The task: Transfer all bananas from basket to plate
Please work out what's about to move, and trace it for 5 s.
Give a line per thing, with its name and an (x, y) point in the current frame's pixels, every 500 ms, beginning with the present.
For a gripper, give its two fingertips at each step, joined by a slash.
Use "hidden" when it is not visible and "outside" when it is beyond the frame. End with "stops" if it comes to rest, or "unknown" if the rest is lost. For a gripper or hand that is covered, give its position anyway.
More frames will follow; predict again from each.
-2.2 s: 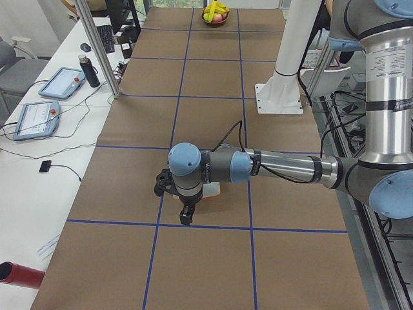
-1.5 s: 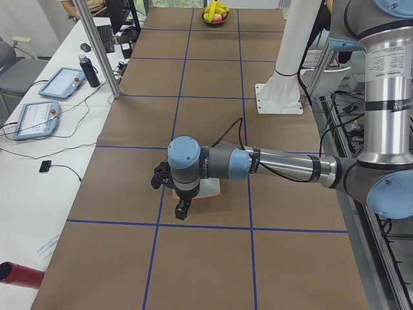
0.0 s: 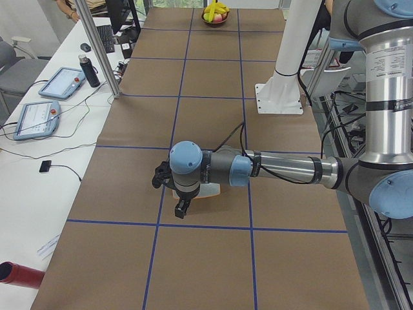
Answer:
yellow banana: (212, 10) (212, 8) (211, 7) (208, 6) (205, 5) (200, 4) (193, 5) (185, 9) (179, 16) (174, 25) (178, 32)
robot's left gripper: (183, 213)/(193, 192) (186, 215)/(195, 193) (187, 216)/(197, 194) (187, 216)/(196, 194) (185, 214)/(195, 192) (161, 194)/(176, 175) (146, 159)/(162, 144) (162, 117)/(174, 102) (175, 81)/(182, 65) (178, 66)/(180, 49) (185, 60)/(182, 42)
robot's right gripper: (218, 2)/outside (220, 4)/(212, 0) (218, 4)/(214, 2) (215, 2)/outside outside outside (200, 1)/outside (191, 8)/(191, 6) (183, 12)/(184, 11) (179, 22)/(180, 23) (184, 36)/(184, 37)

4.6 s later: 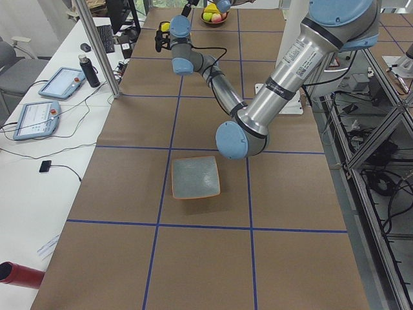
yellow banana: (173, 28) (180, 34) (188, 41) (195, 47) (197, 48) (197, 48) (197, 48) (193, 58) (185, 80) (183, 110) (185, 143)
robot's left gripper: (179, 64)/(179, 46) (187, 58)/(183, 41) (189, 52)/(183, 35) (187, 55)/(181, 38) (191, 55)/(186, 41) (190, 52)/(188, 46) (190, 53)/(187, 46) (186, 60)/(183, 53) (177, 82)/(174, 76) (180, 117)/(178, 110) (185, 146)/(185, 139)
robot's right gripper: (180, 26)/(180, 27) (186, 38)/(186, 39) (195, 45)/(195, 46) (200, 47)/(199, 48) (200, 46)/(200, 48) (200, 47)/(200, 48) (203, 46)/(201, 49) (199, 42)/(198, 44) (193, 37)/(194, 37) (194, 27)/(195, 24) (203, 19)/(202, 14)

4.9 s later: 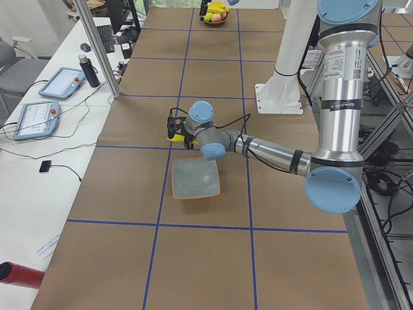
yellow banana: (185, 140) (190, 159) (193, 169) (194, 174) stops
yellow banana: (215, 10) (215, 10) (215, 10) (215, 10) (215, 10) (215, 10) (215, 10) (214, 9) (213, 9) (209, 9) (202, 10)
robot's left gripper: (185, 142)/(184, 135) (184, 161)/(185, 154) (182, 175)/(184, 167) (177, 177)/(182, 163) (175, 174)/(182, 156) (175, 172)/(182, 155) (175, 171)/(182, 154) (174, 170)/(182, 152) (174, 169)/(181, 152) (175, 168)/(182, 151) (172, 157)/(180, 140)
robot's right gripper: (201, 20)/(201, 15) (208, 11)/(205, 6) (212, 6)/(209, 0) (215, 3)/outside (211, 3)/outside (210, 5)/(211, 0) (211, 9)/(212, 4) (212, 11)/(212, 6) (211, 11)/(211, 8) (208, 6)/(208, 3) (201, 1)/outside

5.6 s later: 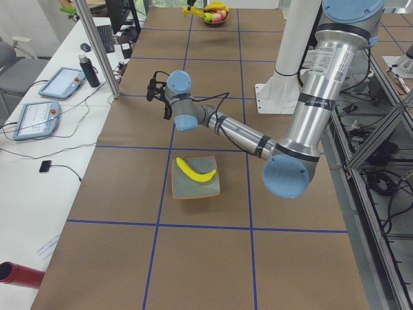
yellow banana: (194, 12) (184, 21) (183, 30) (183, 38) (188, 43) (192, 48) (190, 56) (187, 65) (179, 85) (174, 121) (177, 156)
robot's left gripper: (166, 117)/(170, 100) (184, 78)/(186, 60) (199, 62)/(203, 45) (206, 59)/(210, 42) (207, 59)/(210, 41) (208, 55)/(210, 43) (209, 52)/(210, 45) (207, 61)/(208, 54) (193, 92)/(194, 85) (184, 134)/(187, 128) (188, 172)/(192, 166)
robot's right gripper: (190, 8)/(192, 7) (178, 18)/(181, 18) (175, 27)/(179, 28) (181, 35)/(184, 38) (189, 40)/(191, 43) (193, 42)/(195, 45) (193, 40)/(194, 44) (188, 33)/(192, 40) (182, 34)/(188, 37) (187, 32)/(192, 30) (194, 21)/(197, 16)

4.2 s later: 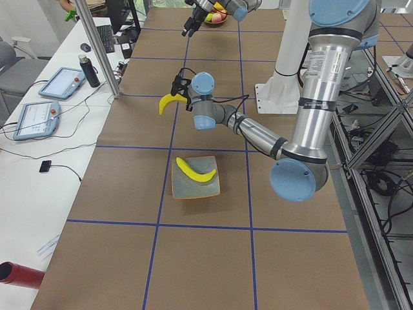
yellow banana: (172, 101) (175, 136) (178, 172) (185, 181) (194, 181) stops
robot's left gripper: (187, 109)/(189, 102) (185, 154)/(188, 148) (190, 180)/(194, 175) (192, 188)/(202, 176) (191, 172)/(204, 157) (190, 164)/(202, 149) (189, 163)/(201, 148) stops
robot's right gripper: (183, 35)/(189, 35) (190, 28)/(194, 24) (199, 14)/(200, 9) (205, 5)/outside (210, 3)/outside (213, 4)/outside (215, 5)/outside (216, 6)/outside (215, 8)/(215, 1) (215, 8)/(215, 3) (214, 5)/(213, 1)

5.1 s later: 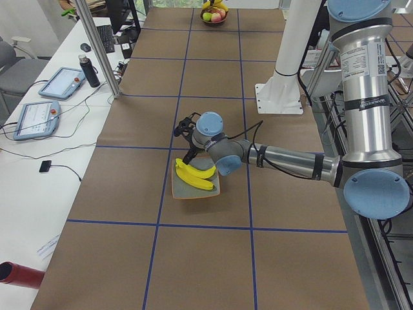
yellow banana: (212, 3) (205, 2) (199, 2) (193, 6) (187, 15) (181, 25) (181, 31) (185, 36) (188, 42) (189, 43) (190, 45)
robot's left gripper: (188, 161)/(200, 146) (188, 160)/(200, 146) (184, 150)/(195, 135) (181, 119)/(191, 104) (192, 82)/(199, 66) (198, 65)/(204, 48) (202, 57)/(207, 39) (204, 55)/(209, 37) (208, 53)/(212, 35) (210, 50)/(213, 36) (210, 47)/(212, 39)
robot's right gripper: (213, 5)/(212, 1) (205, 1)/outside outside (188, 5)/(190, 4) (178, 13)/(181, 13) (176, 20)/(180, 22) (182, 29)/(186, 31) (188, 34)/(191, 37) (191, 36)/(194, 40) (194, 39)/(197, 42) (196, 37)/(198, 41)

